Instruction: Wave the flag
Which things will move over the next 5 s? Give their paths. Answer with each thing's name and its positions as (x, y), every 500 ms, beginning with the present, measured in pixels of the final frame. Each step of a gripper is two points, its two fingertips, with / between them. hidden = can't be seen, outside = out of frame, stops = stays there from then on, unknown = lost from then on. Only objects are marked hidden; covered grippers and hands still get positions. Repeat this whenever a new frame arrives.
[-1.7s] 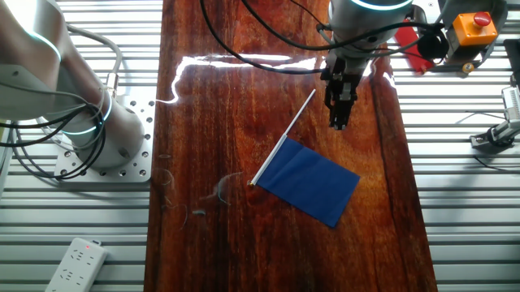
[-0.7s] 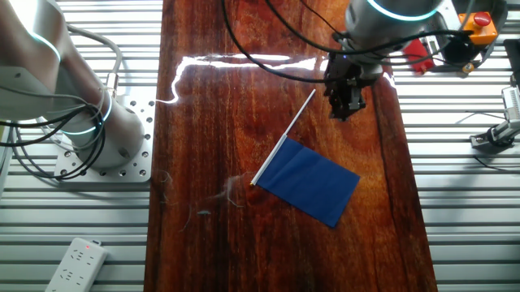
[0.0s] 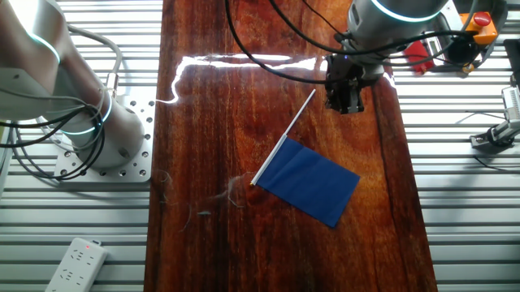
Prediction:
gripper: (330, 106)/(330, 107) (330, 107)/(330, 107) (330, 107)/(330, 107) (330, 107)/(330, 107) (330, 107)/(330, 107) (333, 112)/(333, 112) (338, 119)/(338, 119) (347, 127)/(347, 127) (348, 131)/(348, 131) stops

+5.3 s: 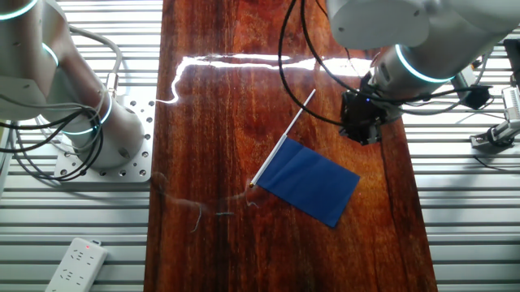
gripper: (343, 135)/(343, 135) (343, 135)/(343, 135) (343, 135)/(343, 135) (342, 135)/(342, 135) (343, 135)/(343, 135) (340, 123)/(340, 123) (323, 106)/(323, 106) (311, 101)/(311, 101) (306, 97)/(309, 102) (302, 95)/(310, 108) (304, 104)/(309, 110)

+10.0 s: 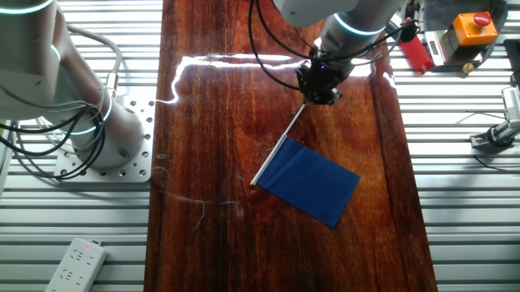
blue flag on white stick: (305, 176) (305, 176) (305, 176) (305, 176) (305, 176) (305, 176) (305, 176) (299, 175) (275, 169) (272, 168) (271, 163)

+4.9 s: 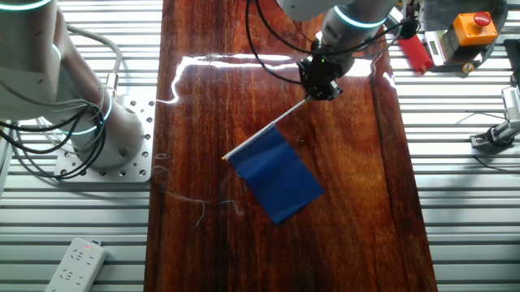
blue flag on white stick: (273, 167) (262, 148) (252, 123) (248, 103) (249, 100) (262, 119) (280, 156) (314, 174) (325, 173) (314, 169) (289, 154)
gripper: (308, 98)/(309, 98) (310, 83)/(310, 84) (315, 65)/(315, 66) (320, 53)/(320, 54) (324, 59)/(325, 59) (333, 76)/(333, 76) (344, 94)/(345, 94) (351, 103)/(352, 103) (349, 94)/(350, 94) (345, 86)/(346, 86) (341, 79)/(342, 80)

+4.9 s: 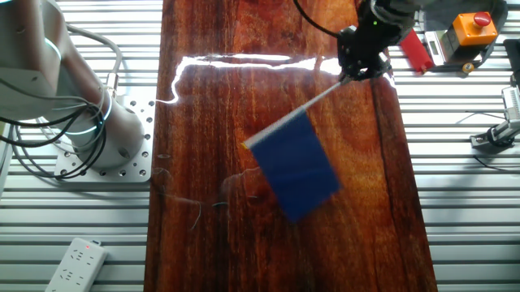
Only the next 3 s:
blue flag on white stick: (294, 159) (266, 136) (263, 144) (262, 152) (266, 161) stops
gripper: (343, 81)/(343, 82) (336, 78)/(336, 79) (326, 82)/(327, 82) (321, 90)/(321, 91) (319, 99)/(320, 100) (319, 103)/(320, 103) (319, 102)/(320, 105)

